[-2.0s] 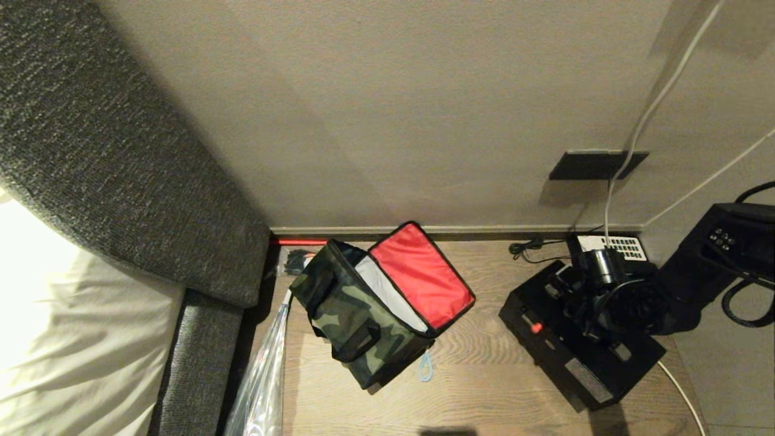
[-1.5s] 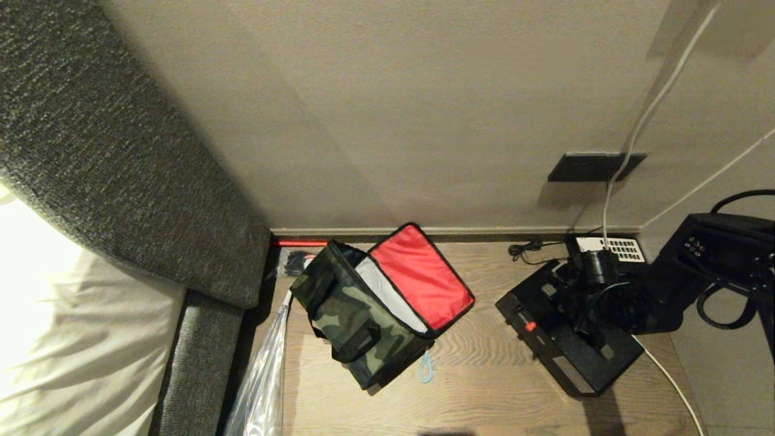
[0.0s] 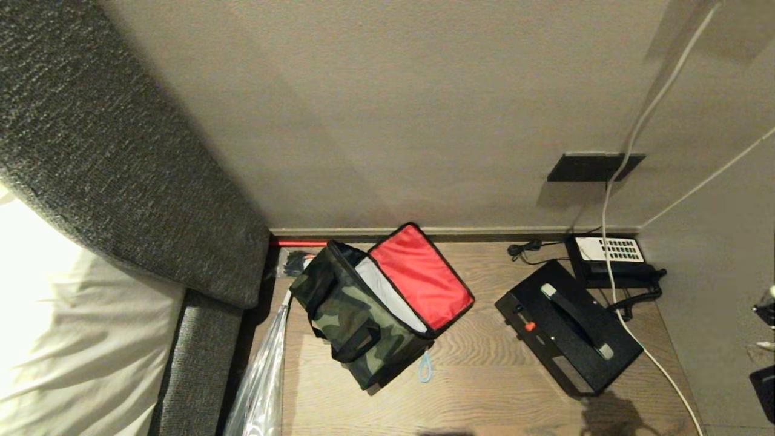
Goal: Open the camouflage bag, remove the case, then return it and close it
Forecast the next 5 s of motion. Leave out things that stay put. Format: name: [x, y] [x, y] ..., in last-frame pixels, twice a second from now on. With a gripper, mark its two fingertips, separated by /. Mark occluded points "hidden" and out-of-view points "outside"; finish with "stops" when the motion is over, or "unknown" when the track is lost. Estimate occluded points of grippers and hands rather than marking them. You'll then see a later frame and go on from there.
black case with handle: [569, 328] [569, 328] [569, 328] [569, 328] [569, 328] [567, 332] [563, 340] [560, 349] [555, 340] [555, 332] [555, 331]
camouflage bag with red-lined lid: [380, 306] [380, 306] [380, 306] [380, 306] [380, 306] [380, 311] [381, 320] [382, 330] [383, 320] [384, 314] [384, 312]
robot's right gripper: [761, 343]/[763, 343] outside outside outside stops

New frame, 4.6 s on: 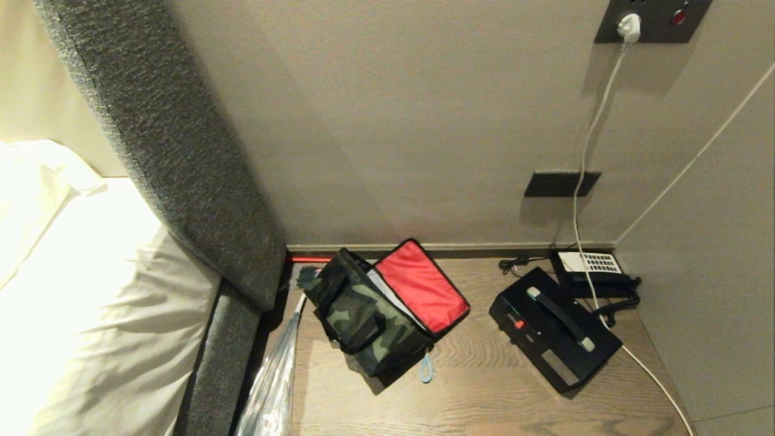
robot's right gripper: outside outside outside [766, 314]/[768, 314] [494, 239]/[495, 240] [420, 268]/[439, 271] [395, 291]/[424, 282] [398, 320]/[429, 306] [382, 325]/[413, 309] [377, 329]/[407, 312] [380, 334]/[410, 317]

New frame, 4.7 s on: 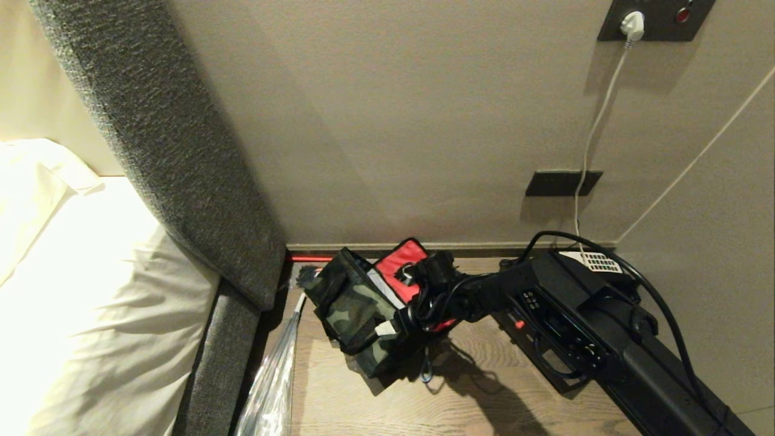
camouflage bag with red-lined lid: [384, 312] [384, 313] [385, 313] [385, 314] [385, 314] [385, 314] [385, 314] [385, 313] [389, 311] [396, 308] [405, 306]
robot's right gripper: [378, 330]/[408, 313] [381, 337]/[411, 319] [382, 336]/[411, 317] [380, 332]/[409, 312] [381, 331]/[410, 311] [384, 329]/[414, 309] [391, 324]/[409, 313] [399, 319]/[400, 318] [406, 315]/[407, 314] [417, 296]/[417, 295] [436, 265]/[436, 263]

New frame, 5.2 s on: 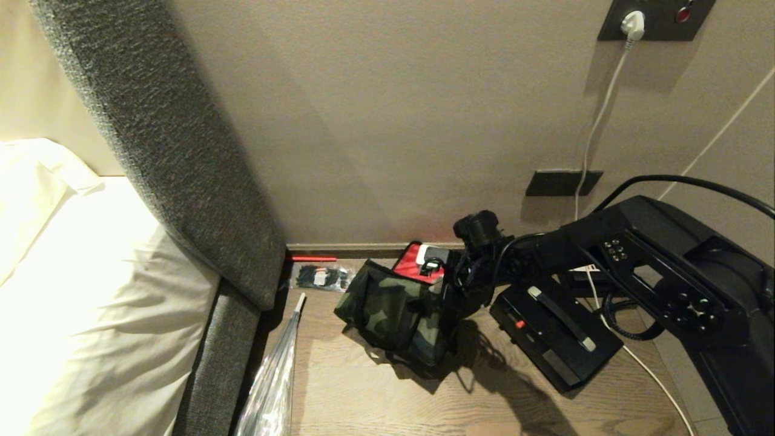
black case with handle: [555, 331] [555, 331] [555, 331] [555, 331] [555, 331] [555, 331] [555, 331] [564, 337] [573, 343] [577, 347] [578, 349]
camouflage bag with red-lined lid: [406, 310] [397, 325] [396, 332] [396, 335] [396, 335] [396, 335] [396, 335] [403, 342] [410, 349] [413, 352] [413, 354]
robot's right gripper: [433, 284]/[434, 283] [419, 313]/[419, 312] [413, 334]/[414, 332] [416, 341]/[428, 326] [423, 350]/[448, 324] [501, 379]/[545, 357] outside/[681, 422] outside outside outside outside

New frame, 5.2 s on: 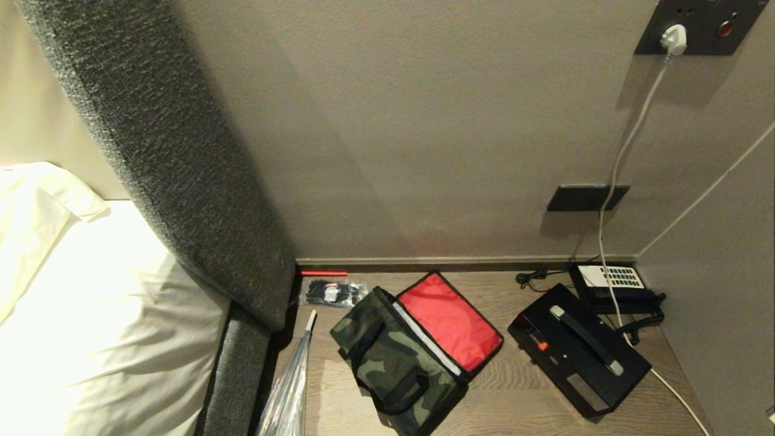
black case with handle: [579, 350] [581, 342] [584, 335] [582, 335] [579, 335] [575, 334] [581, 322] [589, 310] [597, 299] stops
camouflage bag with red-lined lid: [413, 355] [413, 346] [413, 339] [410, 339] [408, 339] [405, 339] [404, 326] [404, 314] [403, 303] stops
robot's right gripper: outside outside outside outside outside outside outside outside outside [579, 380]/[648, 382] [506, 330]/[565, 340]

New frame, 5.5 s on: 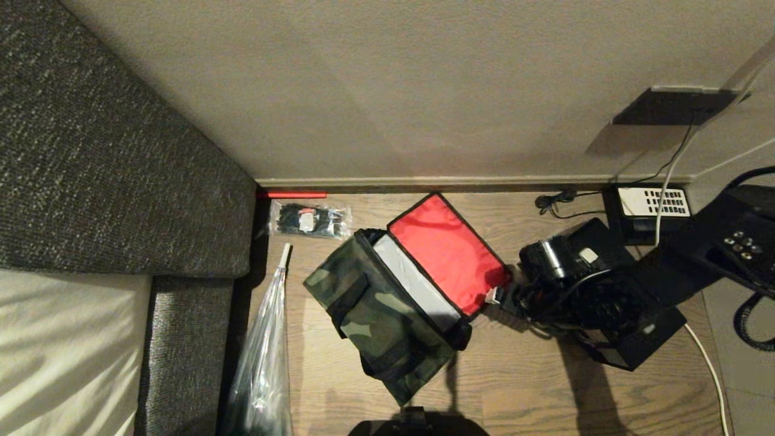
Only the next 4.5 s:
robot's right gripper: [490, 298]/[537, 318] [471, 291]/[512, 313] [441, 297]/[482, 324] [441, 321]/[492, 354] [433, 323]/[484, 359] [432, 324]/[480, 364] [440, 318]/[489, 360] [436, 327]/[481, 367] [422, 331]/[461, 365] [444, 341]/[448, 344]

